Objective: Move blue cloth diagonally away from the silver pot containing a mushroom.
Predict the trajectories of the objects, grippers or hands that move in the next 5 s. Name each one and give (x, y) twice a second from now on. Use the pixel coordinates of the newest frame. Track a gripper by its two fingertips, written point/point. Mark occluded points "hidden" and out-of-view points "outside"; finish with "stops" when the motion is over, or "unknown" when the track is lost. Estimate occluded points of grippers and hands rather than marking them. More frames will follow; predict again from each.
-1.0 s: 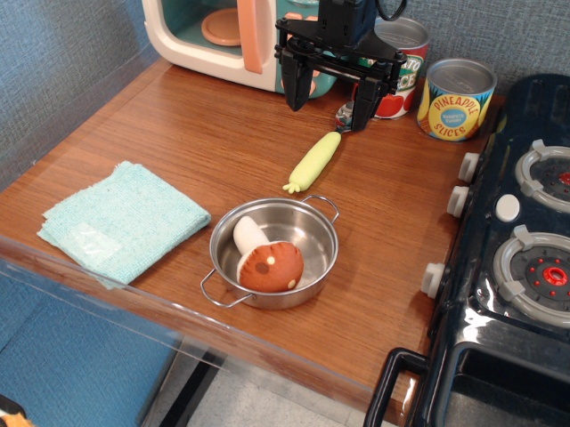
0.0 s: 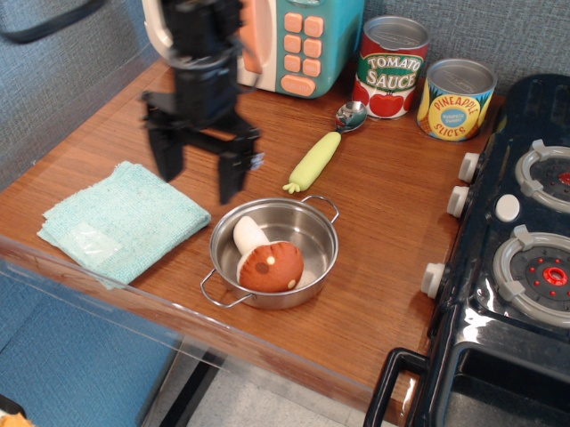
light blue cloth: (123, 222) (123, 222) (123, 222) (142, 201) (142, 201) (142, 201) (142, 203) (151, 192) (190, 149) (206, 134) (216, 131)
black robot gripper: (170, 180)/(226, 201) (85, 211)/(139, 236) (72, 238)/(125, 262) (111, 196)/(164, 215) (144, 147)/(197, 162) (140, 148)/(195, 165) (105, 170)/(162, 188) (124, 180)/(174, 200) (163, 143)/(212, 153) (178, 121)/(227, 128) (180, 78)/(232, 85)

